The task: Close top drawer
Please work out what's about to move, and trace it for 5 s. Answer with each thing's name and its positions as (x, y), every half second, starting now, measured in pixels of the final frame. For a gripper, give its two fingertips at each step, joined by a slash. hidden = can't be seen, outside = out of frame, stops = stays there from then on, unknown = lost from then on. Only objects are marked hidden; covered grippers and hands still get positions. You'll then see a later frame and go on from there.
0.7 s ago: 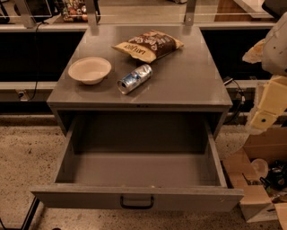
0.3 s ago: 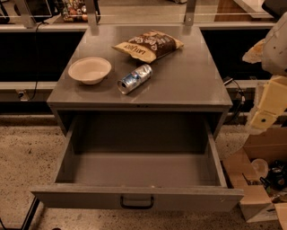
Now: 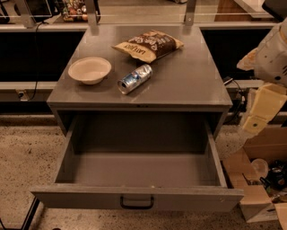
grey top drawer: (138, 162) (138, 162) (138, 162) (138, 162) (138, 162) (138, 162) (138, 162) (138, 162) (138, 157) (139, 147) (139, 139)
robot gripper: (238, 66)/(242, 135) (210, 101)/(206, 158) (180, 146)/(176, 176) (175, 172)/(174, 184) (173, 184)/(173, 189) (175, 191)/(174, 197) (179, 202)/(179, 208) (184, 207)/(183, 214) (184, 198)/(184, 204) (182, 179)/(182, 184) (180, 167)/(179, 172)

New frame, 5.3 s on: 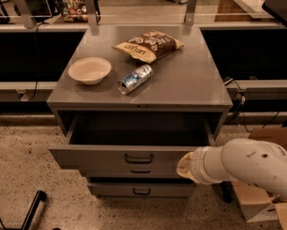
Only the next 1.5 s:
grey top drawer: (139, 138) (139, 135) (140, 131) (140, 127)
robot gripper: (178, 165)/(178, 171) (174, 157)/(173, 162) (171, 149)/(170, 154) (169, 143)/(168, 148)

